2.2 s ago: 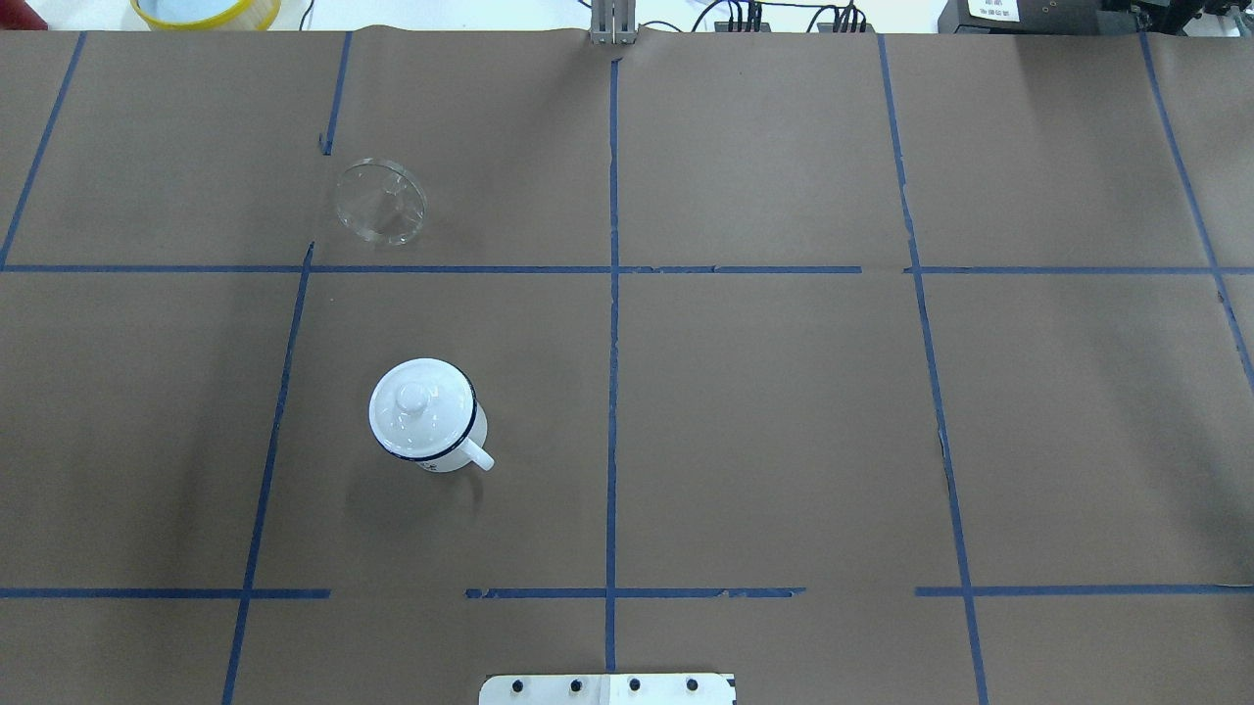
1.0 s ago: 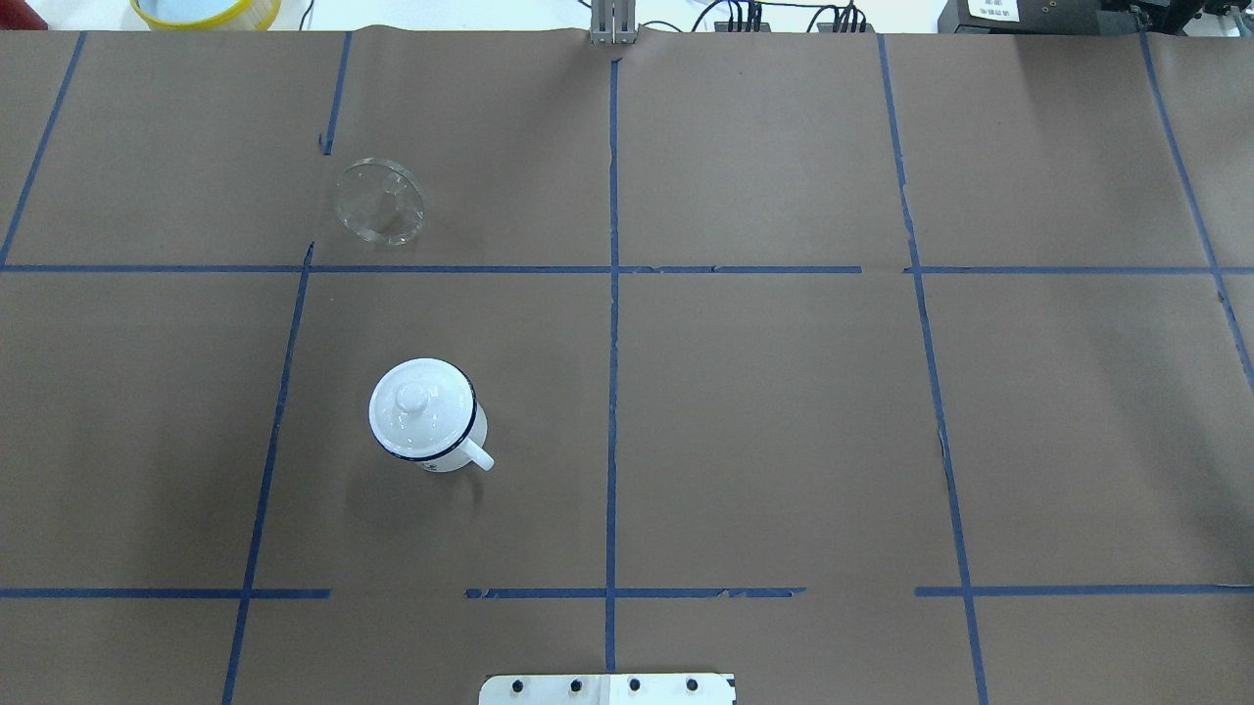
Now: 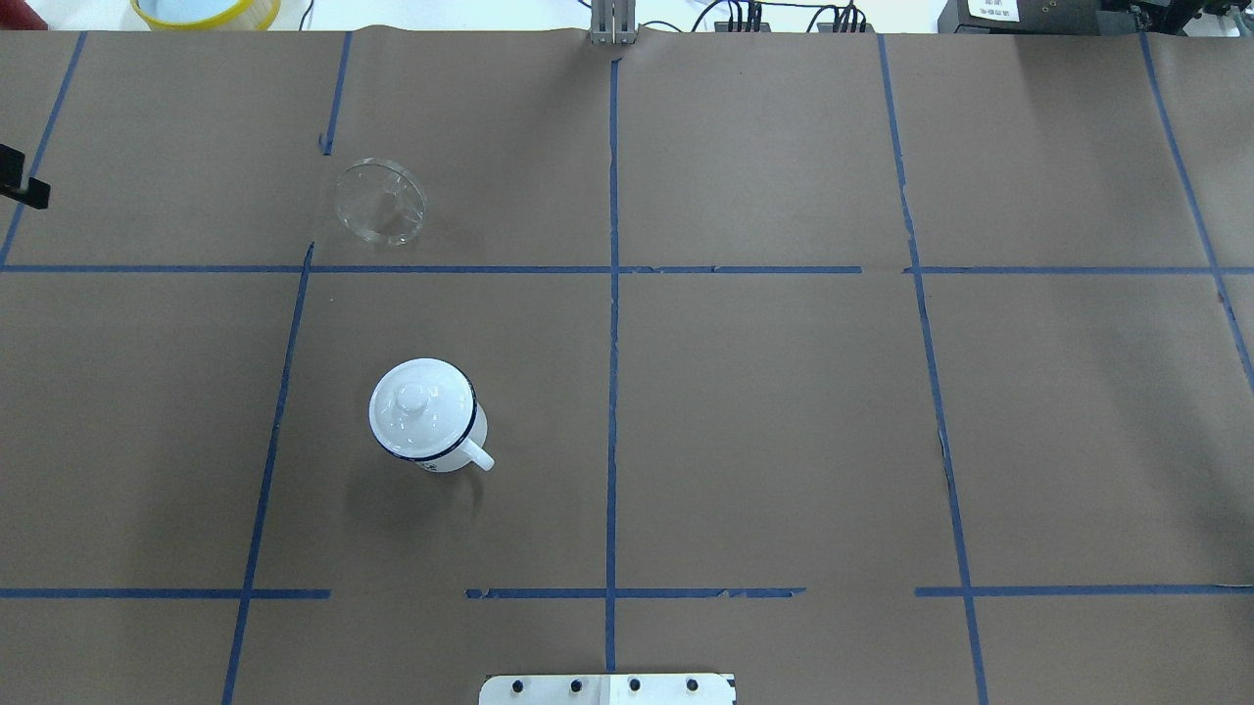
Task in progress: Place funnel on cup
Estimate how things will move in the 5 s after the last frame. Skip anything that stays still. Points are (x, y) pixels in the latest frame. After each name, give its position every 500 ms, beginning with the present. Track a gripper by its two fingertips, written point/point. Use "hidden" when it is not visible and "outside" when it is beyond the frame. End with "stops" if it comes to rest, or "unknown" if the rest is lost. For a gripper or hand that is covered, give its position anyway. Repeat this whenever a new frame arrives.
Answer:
white round lid with knob: (421, 407) (421, 407) (421, 407) (421, 407) (421, 407) (421, 407) (421, 407) (419, 406) (400, 391) (305, 294) (256, 301)
robot's left gripper: outside/(47, 201) (129, 265)/(222, 260) (280, 318)/(365, 314) (339, 381)/(423, 370) (373, 413)/(447, 402) (378, 405)/(442, 396) (380, 398)/(440, 389) (390, 397)/(434, 391) (380, 376)/(412, 371) (269, 263)/(307, 261) (217, 281)/(251, 279)

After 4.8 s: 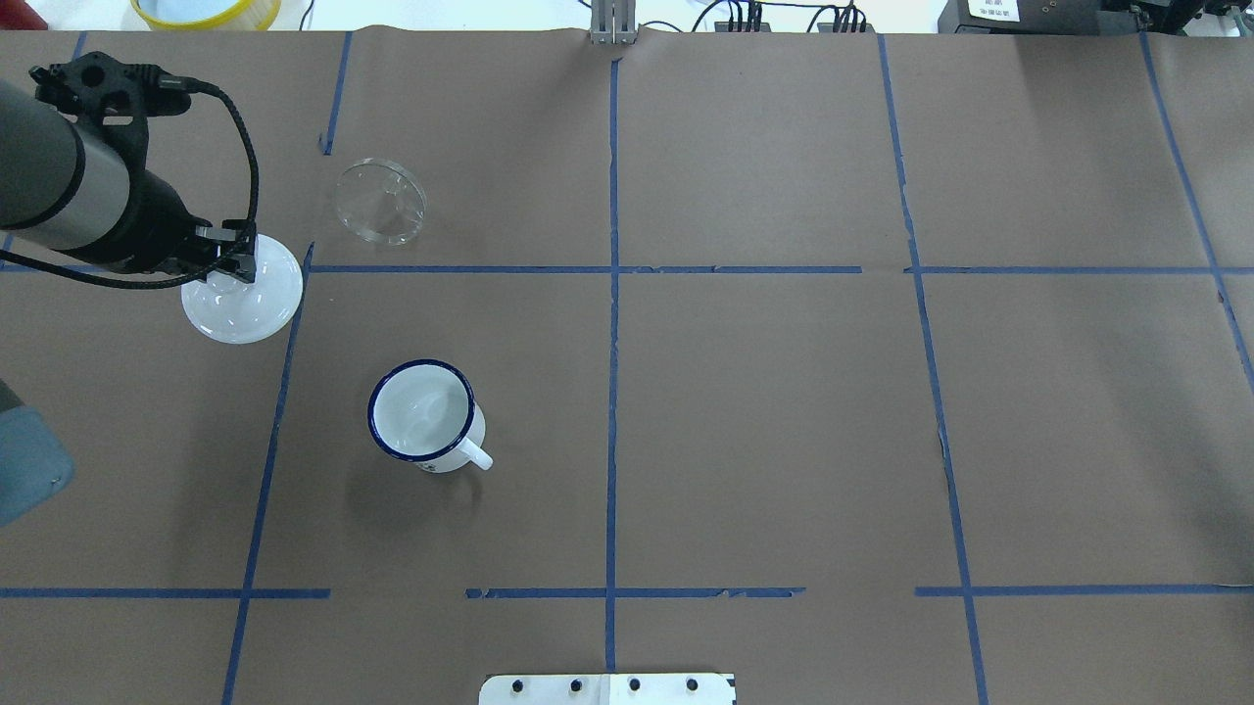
white round lid with knob: (243, 288) (281, 326) (312, 370) (321, 378) stops
clear glass funnel: (380, 202) (380, 202) (380, 202) (380, 202) (380, 202) (380, 202) (380, 202) (380, 202) (380, 202) (356, 189) (327, 174)
robot's left gripper: (217, 272)/(253, 272) (252, 312)/(283, 308) (290, 361)/(319, 357) (285, 367)/(332, 361) (261, 328)/(338, 315) (266, 236)/(333, 190) (329, 204)/(369, 139) (368, 218)/(398, 155) (370, 204)/(398, 145) (384, 172)/(388, 163) (344, 127)/(348, 119)

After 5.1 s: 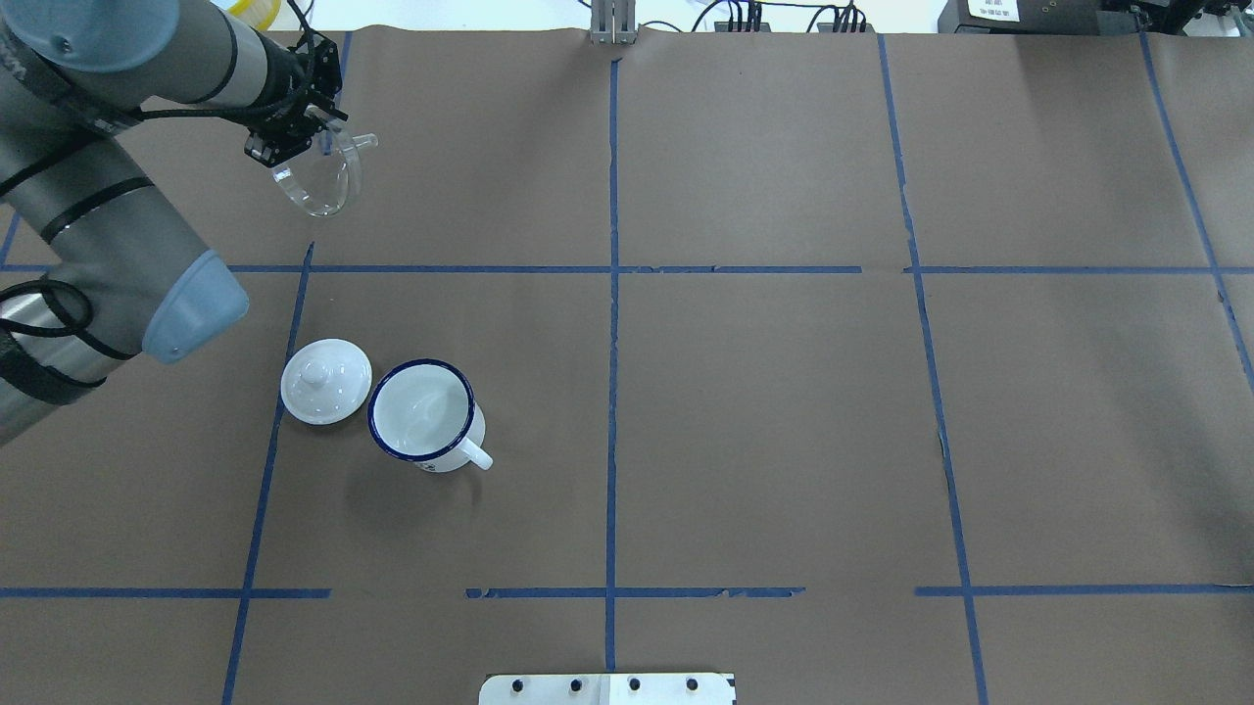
clear glass funnel: (319, 170) (294, 224) (326, 325) (377, 391) (407, 412) (419, 415) stops
robot's left gripper: (334, 128)/(338, 120) (309, 169)/(316, 161) (369, 291)/(380, 285) (412, 364)/(423, 360) (425, 396)/(436, 392) (400, 404)/(458, 388) (392, 381)/(479, 357) (301, 268)/(396, 244) (21, 134)/(138, 136) outside outside

